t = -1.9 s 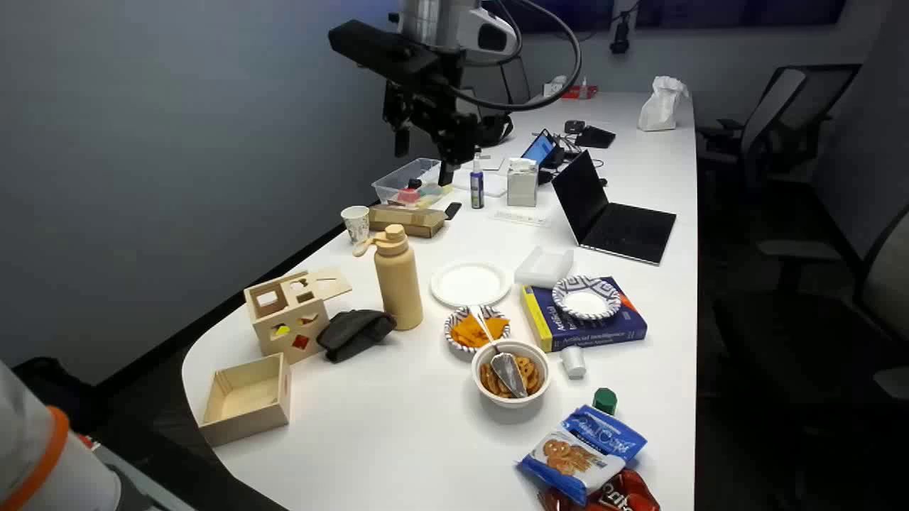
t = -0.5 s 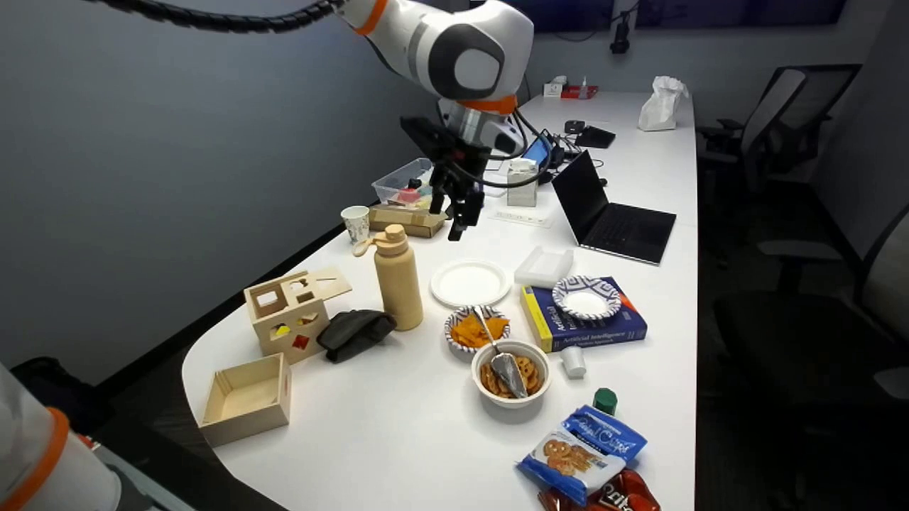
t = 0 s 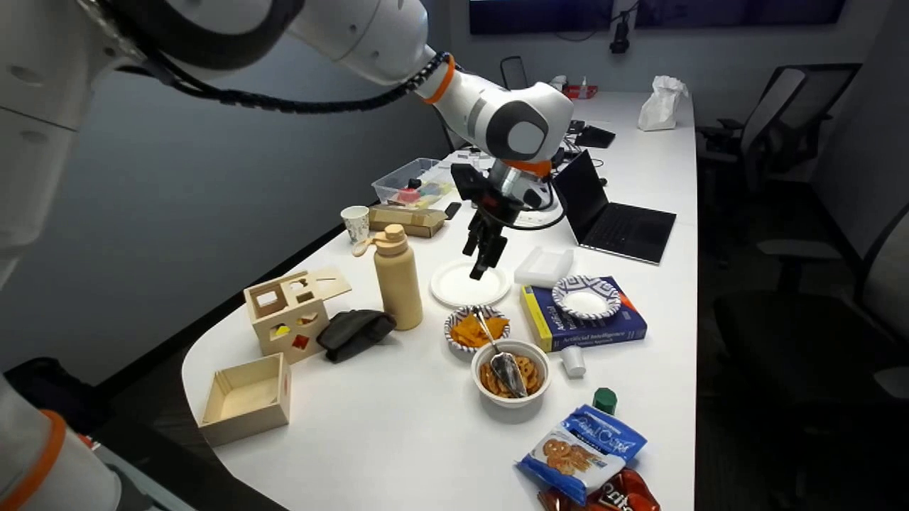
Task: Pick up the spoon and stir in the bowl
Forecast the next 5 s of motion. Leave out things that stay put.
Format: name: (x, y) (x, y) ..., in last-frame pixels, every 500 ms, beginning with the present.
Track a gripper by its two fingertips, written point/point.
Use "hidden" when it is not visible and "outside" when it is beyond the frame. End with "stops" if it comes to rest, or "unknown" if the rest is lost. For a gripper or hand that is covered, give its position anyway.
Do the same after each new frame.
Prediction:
metal scoop spoon: (500, 358) (500, 358) (500, 358) (500, 358) (500, 358) (500, 358) (499, 358) (503, 351) (512, 342) (526, 335) (531, 328)
white bowl of pretzels: (510, 375) (510, 375) (510, 375) (510, 375) (510, 375) (510, 375) (510, 375) (517, 369) (525, 365) (532, 366) (540, 363)
gripper: (475, 278)/(467, 256) (463, 296)/(465, 281) (460, 308)/(470, 298) (473, 311)/(488, 301) (466, 317)/(481, 308) (461, 324)/(476, 319) (464, 326)/(471, 324) (468, 325)/(469, 325) (480, 309)/(481, 308) (497, 290)/(498, 289) (495, 287)/(496, 286)

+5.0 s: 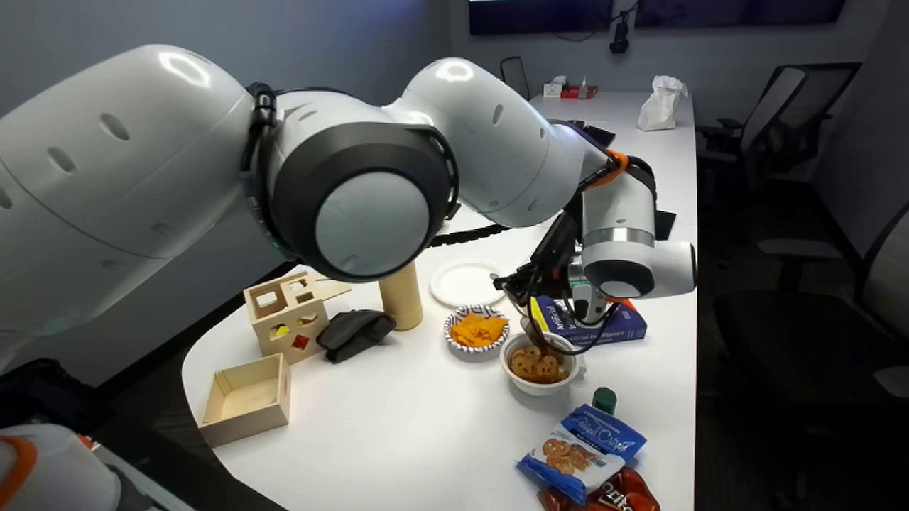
metal scoop spoon: (531, 328) (521, 335) (505, 331) (489, 326) (501, 336) (515, 339) (513, 339) (511, 345) (509, 350) (505, 343) (491, 341)
white bowl of pretzels: (540, 363) (530, 374) (522, 382) (519, 385) (521, 385) (521, 383) (520, 383) (517, 390) (515, 397) (513, 391) (507, 389)
gripper: (495, 287)/(496, 286) (491, 294)/(491, 293) (478, 292)/(479, 291) (460, 283)/(460, 283) (474, 300)/(475, 299) (490, 302)/(491, 302) (479, 297)/(480, 296) (464, 300)/(465, 299) (479, 310)/(479, 310) (479, 302)/(479, 302) (462, 297)/(463, 296)

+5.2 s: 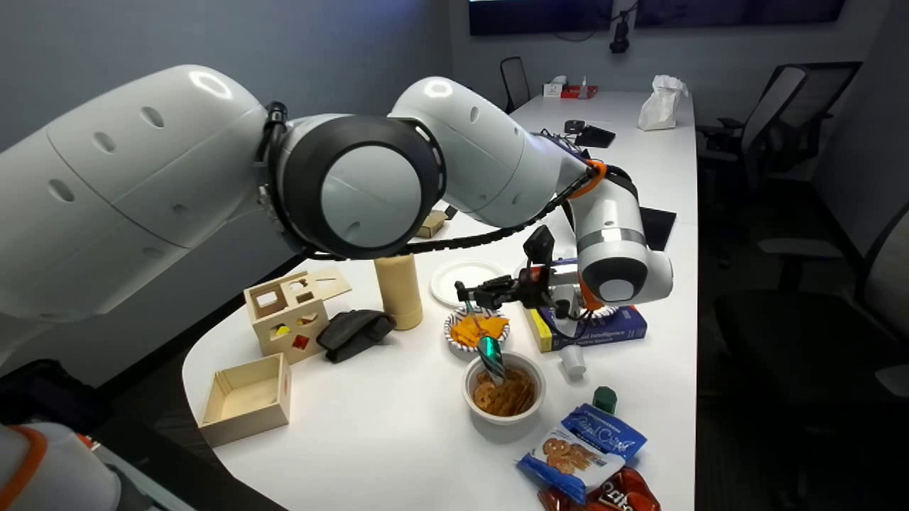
metal scoop spoon: (484, 342) (483, 354) (499, 353) (491, 345) (482, 349) (495, 360) (520, 344) (527, 321) (514, 322) (510, 336) (505, 347)
white bowl of pretzels: (503, 390) (505, 392) (516, 398) (521, 391) (519, 390) (520, 387) (527, 382) (527, 382) (527, 382) (524, 393) (521, 402)
gripper: (458, 298)/(459, 297) (457, 304)/(458, 304) (469, 308)/(470, 308) (461, 302)/(462, 301) (449, 305)/(450, 304) (464, 316)/(465, 315) (487, 300)/(487, 299) (492, 280)/(493, 279) (480, 284)/(481, 283) (478, 301)/(478, 300) (477, 304)/(478, 303)

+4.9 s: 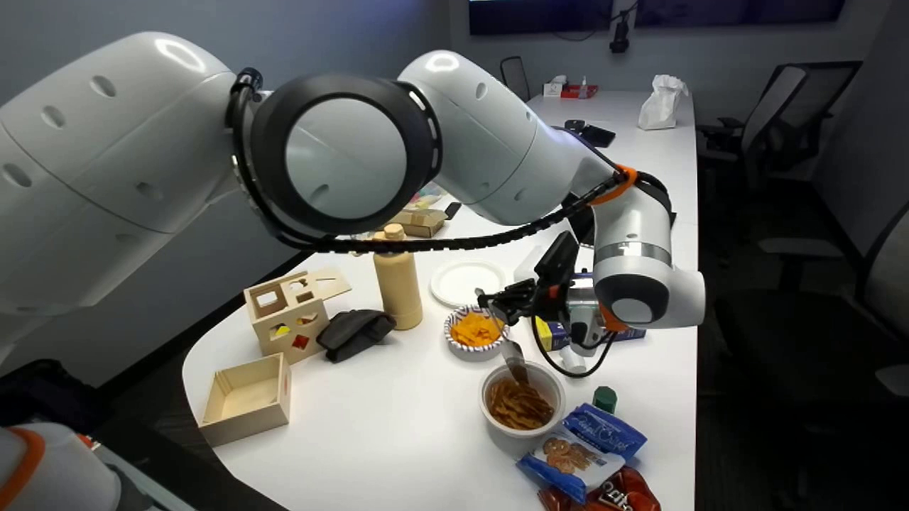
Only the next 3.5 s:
metal scoop spoon: (507, 348) (500, 344) (493, 339) (497, 351) (503, 367) (508, 376) (492, 371) (479, 366)
white bowl of pretzels: (521, 402) (520, 404) (518, 406) (518, 406) (521, 408) (528, 413) stops
blue pretzel bag: (581, 453) (582, 453) (582, 453) (583, 453) (586, 455) (594, 460) stops
gripper: (478, 304)/(479, 303) (470, 293)/(471, 293) (466, 293)/(467, 293) (470, 300)/(471, 300) (473, 317)/(474, 316) (479, 328)/(479, 328) (474, 331)/(478, 330) (470, 332)/(483, 325)

